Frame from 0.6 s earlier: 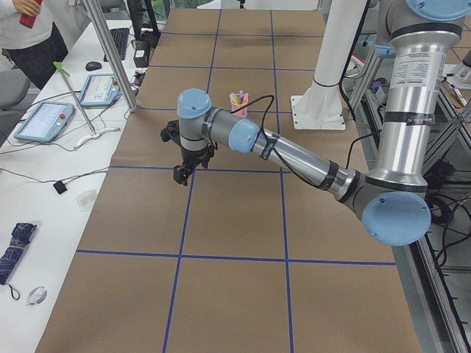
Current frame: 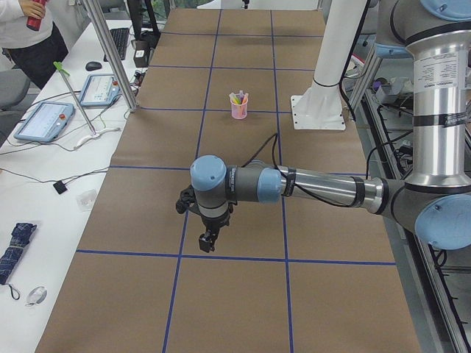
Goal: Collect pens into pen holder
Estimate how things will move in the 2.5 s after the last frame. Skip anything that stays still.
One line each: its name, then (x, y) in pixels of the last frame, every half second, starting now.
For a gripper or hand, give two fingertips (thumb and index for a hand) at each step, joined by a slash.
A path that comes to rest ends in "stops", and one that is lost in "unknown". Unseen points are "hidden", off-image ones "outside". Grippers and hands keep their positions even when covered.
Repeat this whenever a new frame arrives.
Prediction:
red bottle: (36, 12) (44, 10) (53, 8) (76, 1) hidden hidden
bystander's hand: (40, 4)/(45, 10) (48, 3)/(53, 9) (56, 2)/(60, 9) outside outside (63, 27)/(60, 32)
robot's left gripper: (211, 248)/(225, 225) (227, 264)/(236, 238) stops

